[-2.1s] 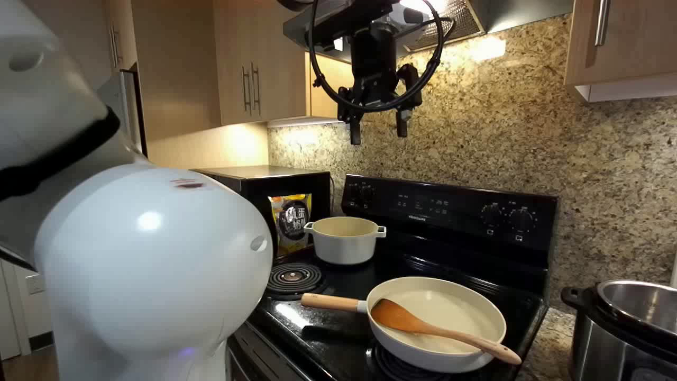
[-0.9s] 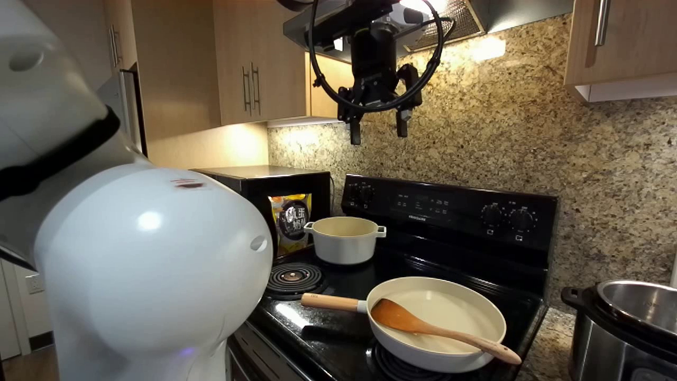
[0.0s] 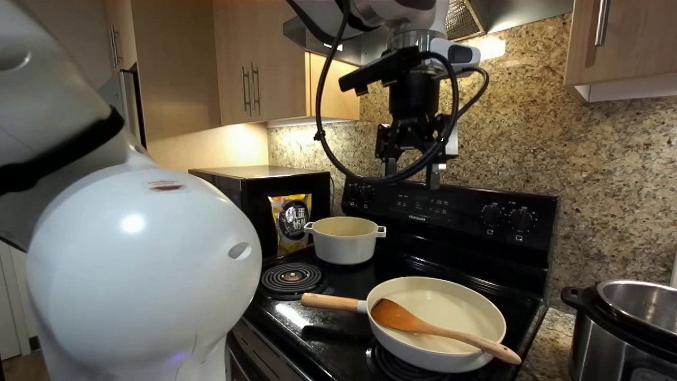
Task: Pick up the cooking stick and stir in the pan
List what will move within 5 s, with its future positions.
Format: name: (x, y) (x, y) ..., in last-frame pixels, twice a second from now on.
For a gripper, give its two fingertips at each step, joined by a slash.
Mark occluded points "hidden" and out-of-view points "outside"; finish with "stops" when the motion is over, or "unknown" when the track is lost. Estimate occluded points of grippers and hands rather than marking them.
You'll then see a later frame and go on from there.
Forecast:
gripper: (432, 189)/(393, 185) (438, 251)/(412, 228) (438, 260)/(415, 233) (500, 270)/(469, 244) (508, 309)/(492, 280) (492, 322)/(502, 296) (497, 324)/(509, 298) (497, 350)/(526, 326) (474, 378)/(500, 354) outside/(520, 361) (513, 367)/(525, 337)

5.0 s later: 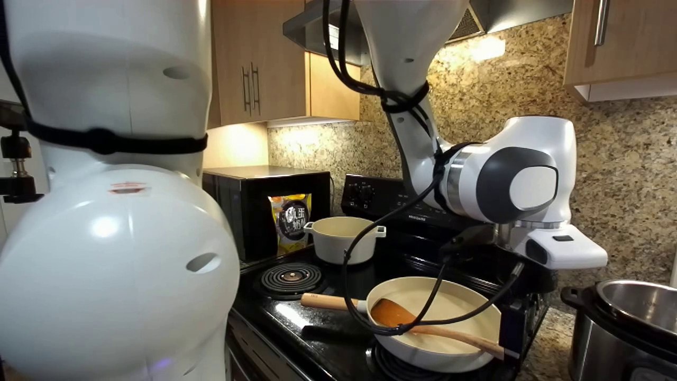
wooden spatula: (438, 330) (438, 330) (438, 330) (438, 330) (439, 329) (439, 329) (445, 328) (465, 328) (485, 329) (503, 329) (495, 320)
gripper: (513, 367)/(525, 337) (506, 363)/(516, 334) (492, 369)/(507, 342) (497, 369)/(506, 355) (502, 364)/(507, 356) (504, 363)/(508, 355) (515, 352)/(517, 343) (527, 343)/(529, 334) (570, 354)/(572, 343) (587, 342)/(590, 332) (588, 323)/(593, 315)

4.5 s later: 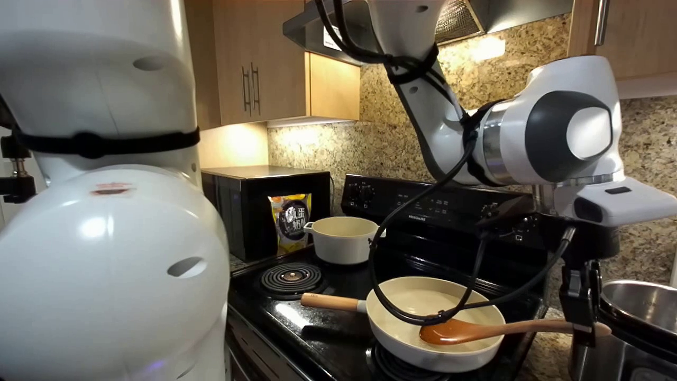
wooden spatula: (504, 329) (496, 321) (488, 313) (478, 307) (459, 311) (468, 327) (496, 336) (511, 329) (504, 317) (491, 316) (478, 319)
gripper: (587, 344)/(589, 334) (589, 324)/(594, 315) (568, 310)/(574, 303) (535, 308)/(540, 302) (520, 314)/(525, 308) (543, 338)/(546, 332) (584, 346)/(587, 339) (600, 330)/(603, 323) (585, 309)/(589, 302) (556, 299)/(559, 293) (532, 310)/(534, 304)

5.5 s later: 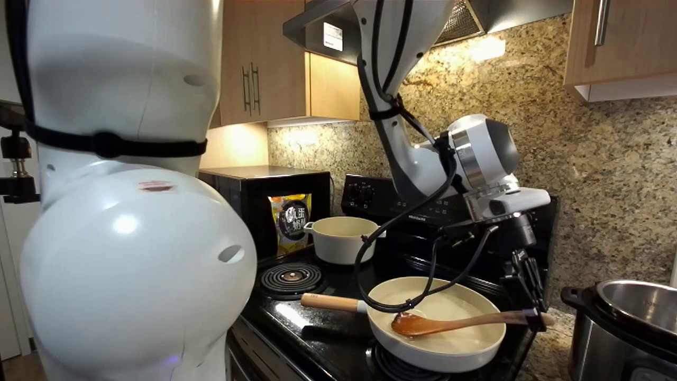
wooden spatula: (464, 323) (492, 323) (493, 312) (474, 304) (460, 307) (464, 309) (475, 308) (485, 306) (478, 306) (467, 307) (458, 309)
gripper: (540, 330)/(543, 324) (579, 329)/(583, 322) (571, 309)/(574, 303) (547, 294)/(549, 289) (524, 301)/(526, 296) (544, 321)/(546, 316) (564, 322)/(567, 316) (566, 299)/(568, 294) (540, 282)/(543, 277) (525, 286)/(528, 282) (529, 307)/(531, 302)

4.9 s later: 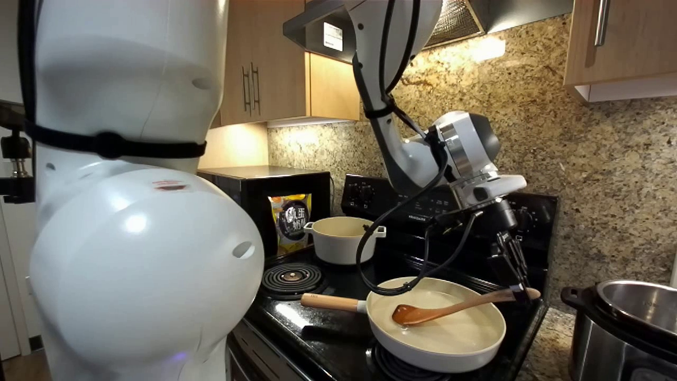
wooden spatula: (457, 308) (468, 317) (483, 315) (499, 308) (502, 295) (478, 291) (456, 300) (451, 314) (464, 316) (480, 315) (472, 312)
gripper: (527, 304)/(530, 299) (542, 319)/(545, 313) (566, 324)/(569, 317) (579, 302)/(582, 296) (576, 279)/(579, 273) (543, 273)/(545, 268) (522, 287)/(524, 282) (521, 309)/(522, 304) (549, 316)/(551, 311) (559, 304)/(561, 299) (544, 285)/(546, 280)

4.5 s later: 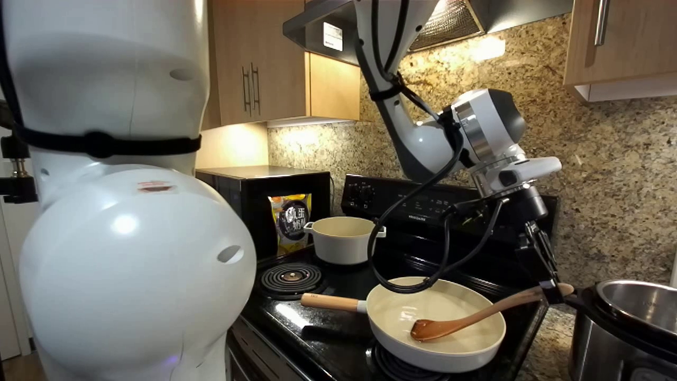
wooden spatula: (481, 315) (471, 312) (462, 309) (457, 306) (472, 301) (472, 291) (464, 293) (460, 304) (472, 314) (493, 317) (501, 307)
gripper: (560, 302)/(561, 297) (542, 284)/(544, 280) (519, 289)/(520, 285) (527, 297)/(529, 293) (543, 293)/(546, 288) (542, 271)/(545, 267) (518, 278)/(520, 274) (522, 296)/(525, 292) (544, 315)/(547, 311) (577, 318)/(581, 313) (581, 297)/(586, 292)

